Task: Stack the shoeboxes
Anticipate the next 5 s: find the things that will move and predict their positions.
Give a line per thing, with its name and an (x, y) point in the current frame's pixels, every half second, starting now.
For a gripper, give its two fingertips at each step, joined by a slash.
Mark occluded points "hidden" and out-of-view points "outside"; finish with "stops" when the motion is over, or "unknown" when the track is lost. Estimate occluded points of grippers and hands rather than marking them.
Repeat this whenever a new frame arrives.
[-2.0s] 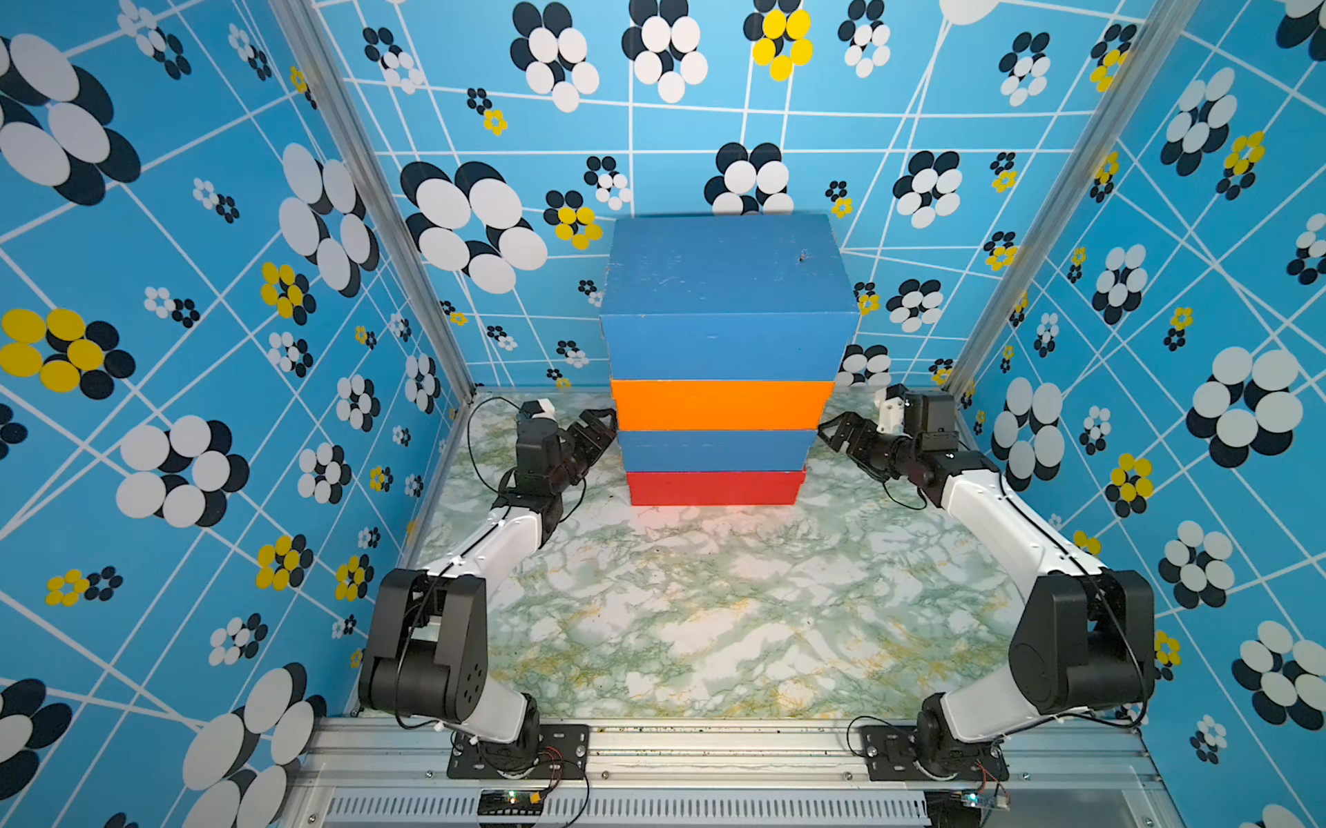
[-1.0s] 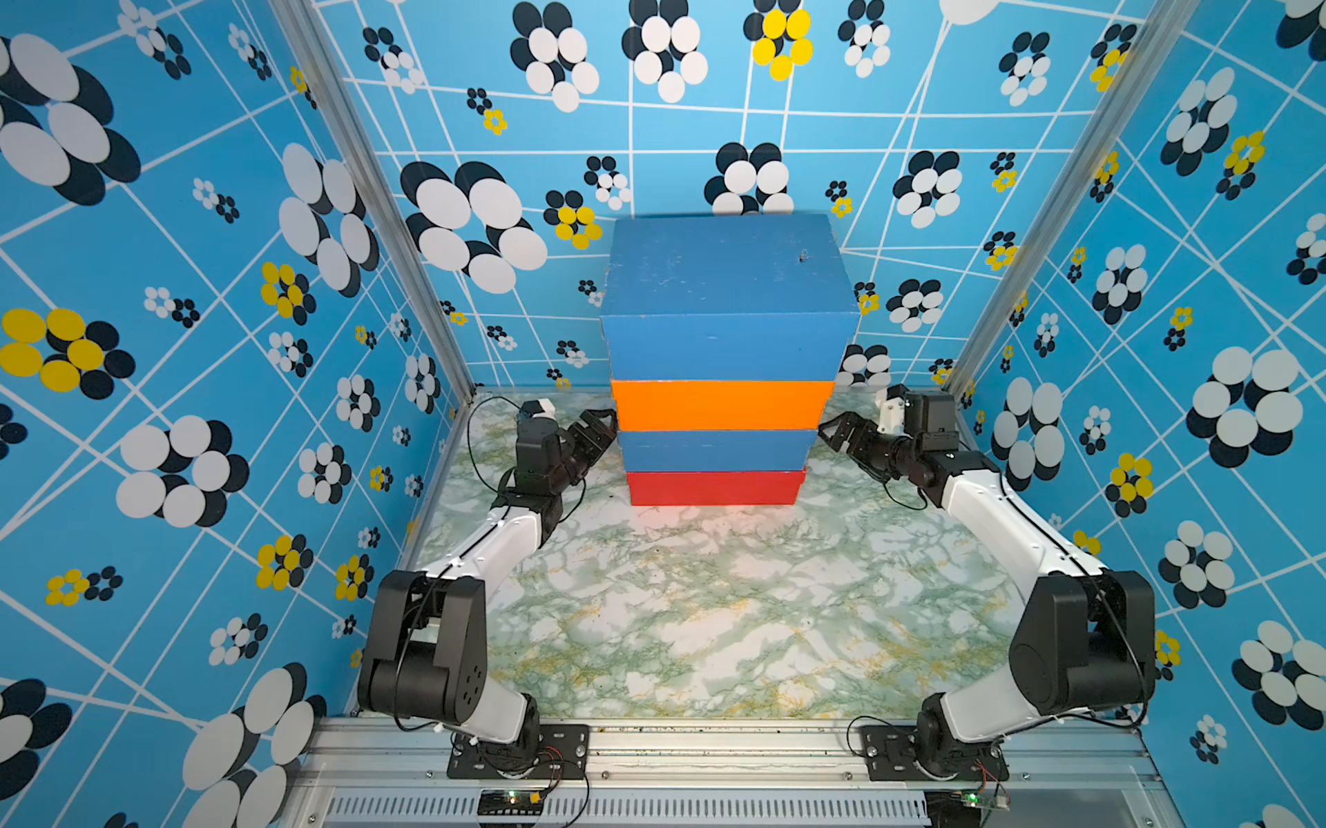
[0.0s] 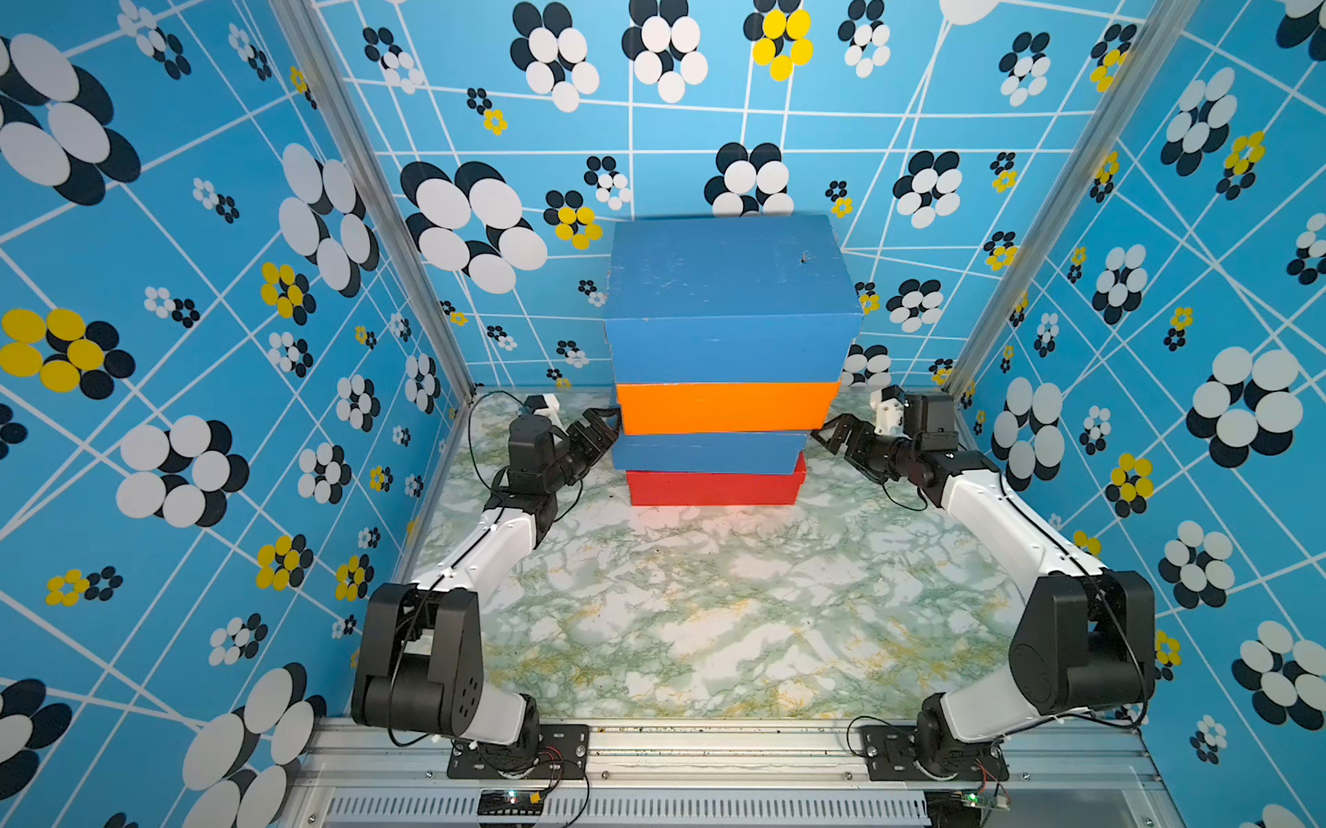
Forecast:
robot's left gripper: (599, 440)/(621, 412) (592, 437)/(614, 410) (571, 432)/(591, 404) (574, 441)/(594, 414) (582, 443)/(602, 417) (583, 443)/(602, 417) (583, 447)/(602, 420) (586, 450)/(606, 424) (592, 453)/(612, 427) (596, 453)/(617, 428) (578, 450)/(598, 422)
robot's right gripper: (813, 432)/(844, 455) (817, 430)/(848, 453) (827, 428)/(859, 451) (832, 413)/(863, 437) (820, 417)/(851, 439) (814, 421)/(845, 443) (823, 429)/(857, 453) (823, 461)/(857, 486) (815, 468)/(848, 494) stops

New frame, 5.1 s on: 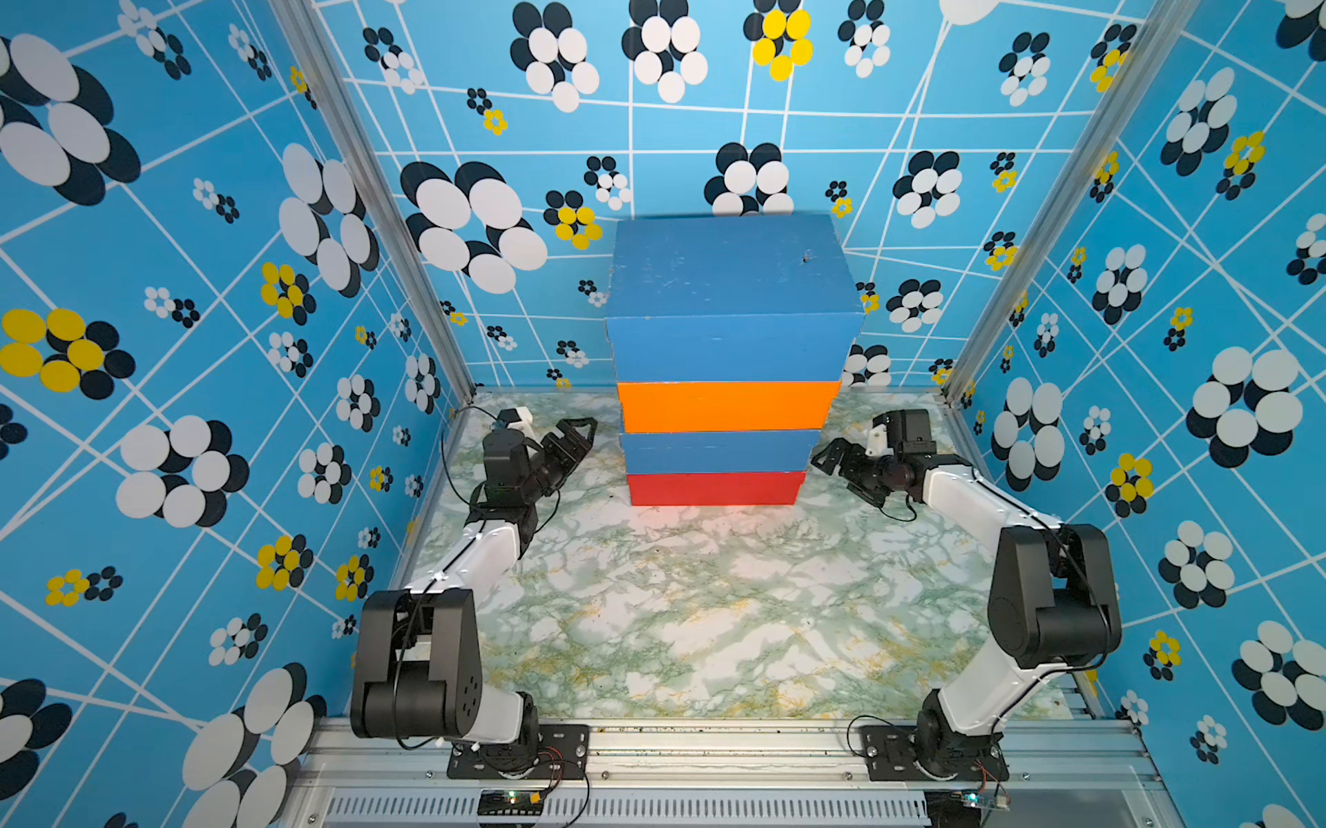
robot's left gripper: (574, 449)/(594, 421) (550, 464)/(582, 438) (526, 499)/(577, 486) (522, 526)/(576, 525) (519, 516)/(573, 513) (521, 503)/(575, 500) stops
robot's right gripper: (814, 461)/(848, 485) (837, 459)/(876, 481) (874, 509)/(925, 526) (896, 541)/(951, 558) (894, 521)/(948, 537) (883, 507)/(936, 519) (878, 513)/(930, 524) (876, 495)/(928, 505) stops

